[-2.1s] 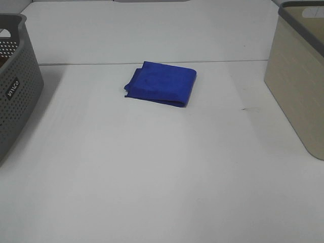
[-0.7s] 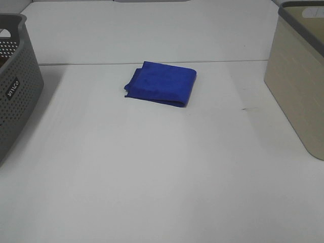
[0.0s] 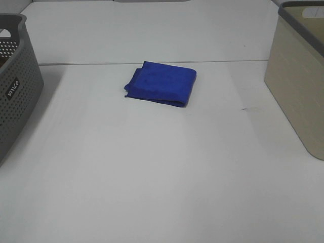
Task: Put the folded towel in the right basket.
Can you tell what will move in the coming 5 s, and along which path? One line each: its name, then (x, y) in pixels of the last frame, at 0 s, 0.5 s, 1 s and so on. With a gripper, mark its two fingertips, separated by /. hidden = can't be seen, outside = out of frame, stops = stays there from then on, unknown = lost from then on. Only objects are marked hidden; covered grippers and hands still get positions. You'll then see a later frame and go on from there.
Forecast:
black robot gripper: outside outside outside outside outside outside outside (191, 20)/(227, 49) (183, 50)/(212, 73) (176, 70)/(201, 89) (174, 72)/(195, 92)

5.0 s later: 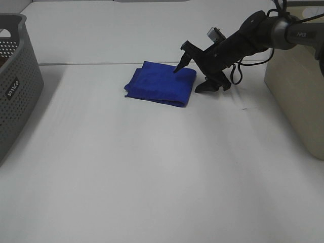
blue folded towel: (161, 84) (136, 80) (127, 75) (147, 62) (233, 28) hidden hidden hidden hidden hidden hidden
black robot gripper: (174, 72)/(195, 92) (147, 73)/(159, 87) (142, 63)/(147, 68) (149, 37)/(151, 39) outside outside outside outside outside outside outside

